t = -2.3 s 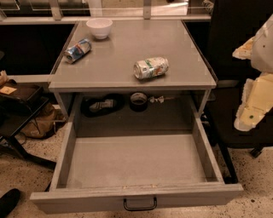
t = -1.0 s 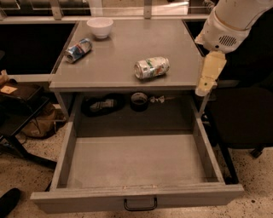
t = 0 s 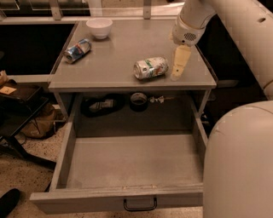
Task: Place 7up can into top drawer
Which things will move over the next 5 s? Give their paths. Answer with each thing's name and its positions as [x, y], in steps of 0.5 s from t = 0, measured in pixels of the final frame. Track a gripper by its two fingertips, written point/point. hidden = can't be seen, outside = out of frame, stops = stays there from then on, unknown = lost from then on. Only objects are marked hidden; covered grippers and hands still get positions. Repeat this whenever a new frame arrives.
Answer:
white and green 7up can: [151, 68] [151, 68] [151, 68] [151, 68] [150, 68] [149, 68] [149, 68] [149, 69] [149, 69] [153, 64] [158, 51]
robot gripper: [174, 78]/[170, 37] [171, 79]/[166, 38] [165, 81]/[158, 42] [159, 83]/[150, 47] [156, 84]/[147, 51] [153, 84]/[145, 56] [152, 84]/[144, 58] [151, 83]/[145, 59] [150, 81]/[145, 61] [152, 77]/[149, 56] [156, 66]/[154, 44]

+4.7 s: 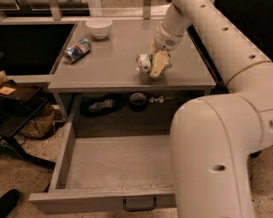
white and green 7up can: [154, 62] [160, 46] [162, 52] [159, 73] [154, 105] [152, 111] [145, 129] [141, 144] [138, 149] [136, 149] [134, 149]
robot gripper: [153, 76]/[150, 55] [157, 62]/[156, 39] [158, 70]/[157, 44] [156, 92]/[155, 64] [154, 122]/[149, 95] [152, 128]/[147, 100] [147, 144]/[141, 118] [143, 159]/[137, 133] [139, 164]/[135, 139] [136, 163]/[133, 139] [133, 163]/[131, 140]

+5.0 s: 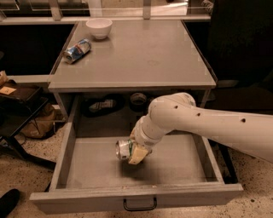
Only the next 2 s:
robot gripper: [133, 163]/[131, 140] [130, 163]/[129, 141] [128, 163]/[128, 142] [128, 162]/[127, 140] [126, 158]/[127, 135]

